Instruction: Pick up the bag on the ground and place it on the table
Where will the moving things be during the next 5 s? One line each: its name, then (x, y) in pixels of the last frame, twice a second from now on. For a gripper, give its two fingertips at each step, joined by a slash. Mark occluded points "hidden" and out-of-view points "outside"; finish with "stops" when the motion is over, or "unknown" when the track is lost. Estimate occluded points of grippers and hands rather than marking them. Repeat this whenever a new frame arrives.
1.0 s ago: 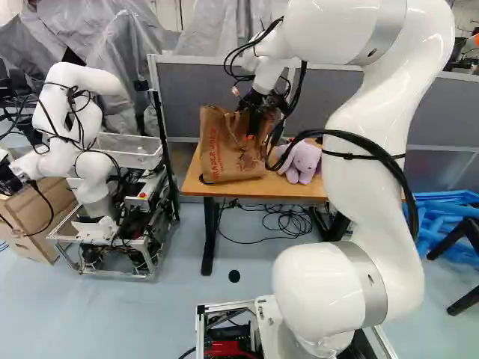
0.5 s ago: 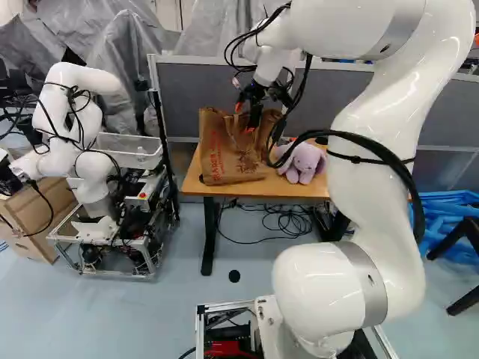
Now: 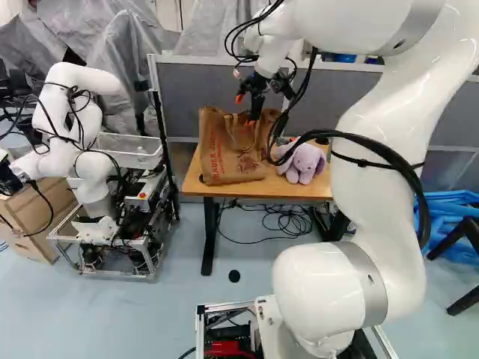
brown paper shopping bag: (235, 146) (235, 146) (235, 146) (234, 142) (234, 136) (233, 132) stops
robot's right gripper: (237, 108)/(244, 130) (238, 100)/(245, 123) (239, 93)/(245, 116) (239, 92)/(245, 116) (239, 92)/(245, 116) (239, 92)/(245, 116) (239, 94)/(247, 118) (241, 98)/(251, 123) (244, 106)/(257, 130) (247, 116)/(265, 138) (249, 129)/(272, 147)

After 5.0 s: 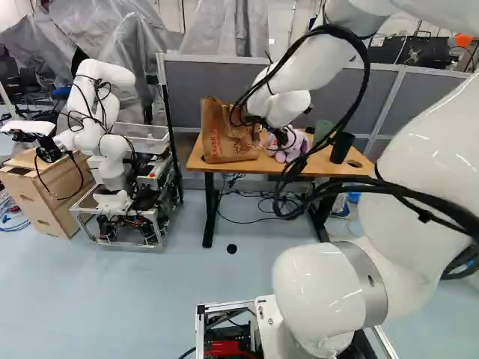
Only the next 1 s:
robot's right gripper: (249, 129)/(272, 147) (249, 142)/(277, 154) (248, 153)/(279, 159)

